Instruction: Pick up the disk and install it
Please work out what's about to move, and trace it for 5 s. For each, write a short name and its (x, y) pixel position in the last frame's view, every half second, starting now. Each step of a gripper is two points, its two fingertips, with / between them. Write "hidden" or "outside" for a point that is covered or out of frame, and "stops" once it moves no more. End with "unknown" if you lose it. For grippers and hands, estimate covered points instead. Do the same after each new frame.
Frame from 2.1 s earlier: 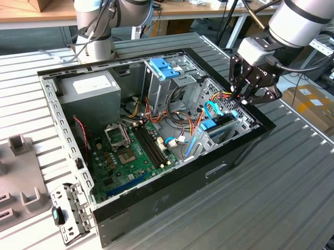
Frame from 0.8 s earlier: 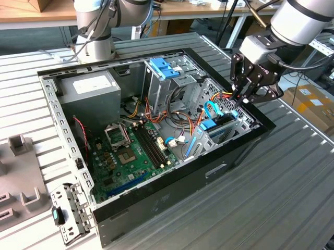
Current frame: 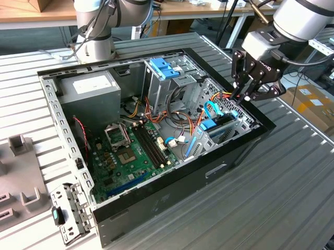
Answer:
gripper: (235, 96)/(241, 102) (236, 94)/(242, 100) (237, 93)/(243, 99) (238, 91)/(244, 97) (238, 91)/(244, 97) (239, 90)/(245, 96) stops

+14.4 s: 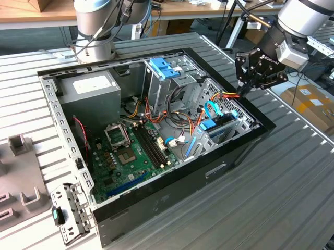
black SATA power connector: (241, 97) (240, 97) (240, 96) (241, 95) (241, 95) (240, 95) (239, 95) (237, 96) (236, 97) (233, 98) (231, 99)
gripper: (240, 92)/(243, 93) (240, 92)/(243, 93) (241, 91)/(243, 92) (242, 90)/(244, 91) (241, 90)/(243, 91) (241, 90)/(243, 91) (241, 90)/(243, 91) (240, 90)/(242, 91) (237, 91)/(239, 93) (234, 93)/(236, 94) (231, 94)/(234, 96)

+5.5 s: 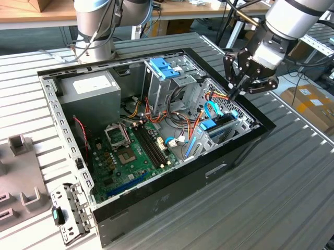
black SATA power connector: (229, 100) (229, 100) (228, 101) (228, 102) (227, 103) (227, 104) (227, 105) (226, 105) (227, 106) (228, 109) (228, 110)
gripper: (231, 95)/(234, 96) (231, 95)/(234, 97) (231, 96)/(233, 97) (229, 97)/(231, 98) (229, 98)/(231, 99) (230, 100)/(232, 101) (230, 100)/(232, 101) (230, 100)/(232, 101) (230, 101)/(232, 102) (232, 103)/(234, 105) (232, 104)/(234, 106)

